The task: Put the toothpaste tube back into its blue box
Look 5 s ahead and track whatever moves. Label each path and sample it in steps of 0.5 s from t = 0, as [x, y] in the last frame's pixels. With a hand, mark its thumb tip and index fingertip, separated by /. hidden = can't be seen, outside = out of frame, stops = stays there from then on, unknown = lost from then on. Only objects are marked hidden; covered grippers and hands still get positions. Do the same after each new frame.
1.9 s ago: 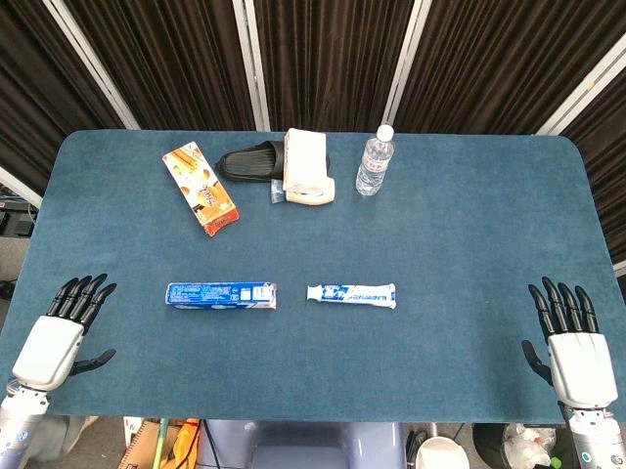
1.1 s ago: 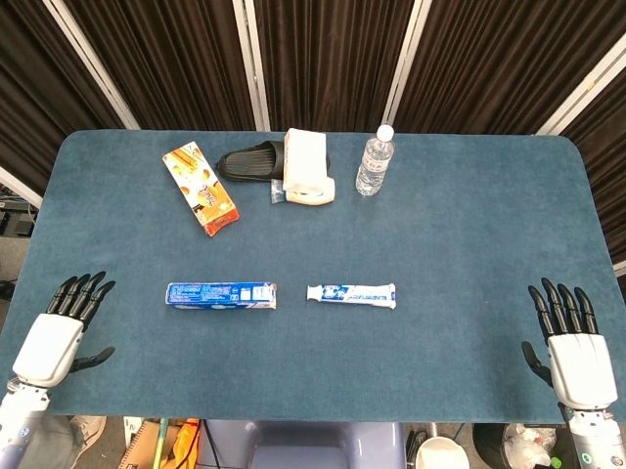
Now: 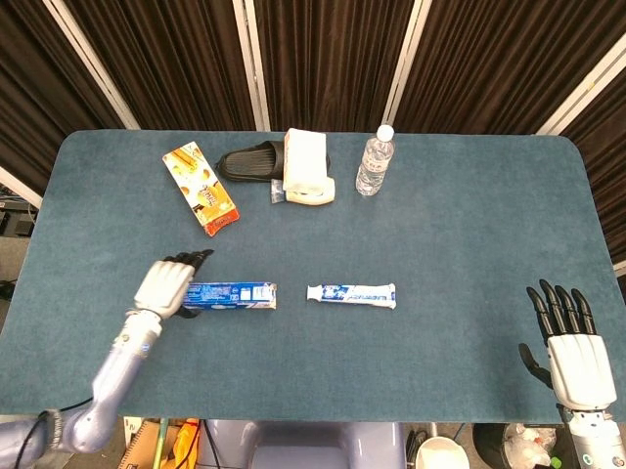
blue toothpaste box: [221, 295] [221, 298] [227, 298] [214, 275] [190, 260] [177, 255] [172, 253] [170, 252] [178, 259] [205, 264] [237, 262]
white and blue toothpaste tube: [352, 295] [352, 295] [352, 295] [352, 295] [352, 295] [352, 295] [352, 295] [352, 293] [357, 286] [393, 249] [420, 217]
left robot hand: [196, 314]/[212, 251] [226, 320]/[241, 270] [236, 315]/[243, 276] [220, 290]/[226, 253] [198, 274]/[202, 238] [189, 269]/[191, 233] [185, 265]/[185, 229] [183, 265]/[183, 229] [190, 272]/[190, 236] [216, 277]/[217, 241] [249, 275]/[250, 239]
right robot hand: [521, 345]/[528, 288] [519, 344]/[527, 287] [521, 344]/[529, 286] [520, 336]/[531, 278] [458, 320]/[449, 265] [406, 320]/[396, 268] [380, 314]/[370, 264] [373, 307]/[372, 274] [380, 300]/[376, 270] [417, 263]/[414, 234] [446, 231]/[444, 200]

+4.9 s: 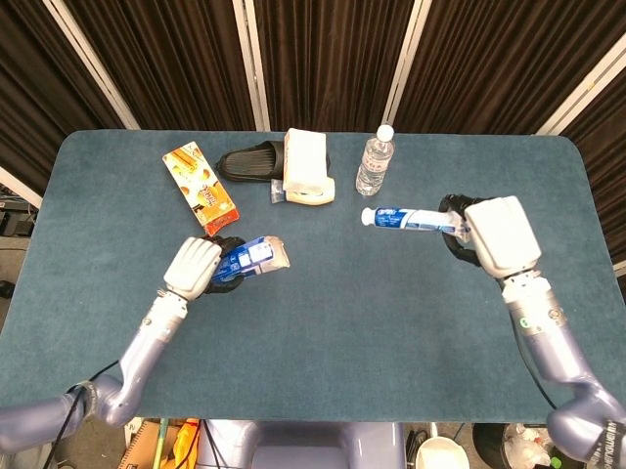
blue toothpaste box: [232, 264] [259, 253] [280, 247] [292, 252] [292, 254] [291, 254] [301, 256] [313, 255] [337, 259] [356, 259] [363, 250]
white and blue toothpaste tube: [419, 221] [424, 201] [400, 215] [385, 230] [391, 230] [390, 232] [386, 236] [379, 245] [371, 252] [375, 251] [386, 244]
left robot hand: [243, 278]/[244, 241] [275, 265]/[275, 229] [299, 259]/[298, 223] [315, 263]/[316, 227] [316, 265]/[317, 228] [316, 264]/[317, 227] [325, 266]/[328, 229] [335, 267]/[340, 229] [359, 271]/[366, 233] [383, 269]/[389, 229] [385, 262]/[391, 221]
right robot hand: [444, 234]/[442, 204] [454, 215]/[449, 183] [431, 226]/[424, 193] [416, 238]/[405, 206] [423, 238]/[413, 206] [423, 240]/[411, 208] [419, 244]/[407, 212] [413, 252]/[402, 221] [409, 257]/[396, 225] [403, 258]/[401, 220] [424, 253]/[407, 221]

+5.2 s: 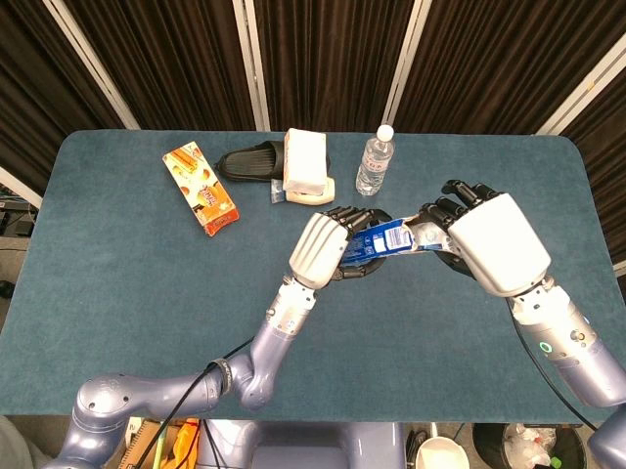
blue toothpaste box: [365, 245] [362, 240] [364, 245] [375, 247] [388, 241] [382, 243] [359, 239] [314, 242] [272, 267] [240, 287] [279, 293]
white and blue toothpaste tube: [390, 240] [399, 234] [397, 237] [389, 244] [397, 239] [391, 241] [369, 237] [318, 240] [274, 265] [243, 287] hidden
left robot hand: [384, 258]/[390, 218] [378, 254]/[381, 214] [381, 260]/[387, 220] [392, 262]/[397, 217] [390, 258]/[392, 212] [382, 261]/[383, 215] [360, 259]/[357, 213] [319, 263]/[314, 218] [273, 285]/[276, 246] [246, 300]/[254, 267] [244, 293]/[253, 241]
right robot hand: [435, 251]/[409, 222] [436, 245]/[420, 195] [440, 244]/[416, 193] [434, 254]/[404, 208] [443, 247]/[412, 190] [445, 245]/[415, 175] [463, 233]/[442, 164] [499, 216]/[494, 137] [501, 218]/[498, 138] [495, 224]/[491, 145] [494, 242]/[489, 165]

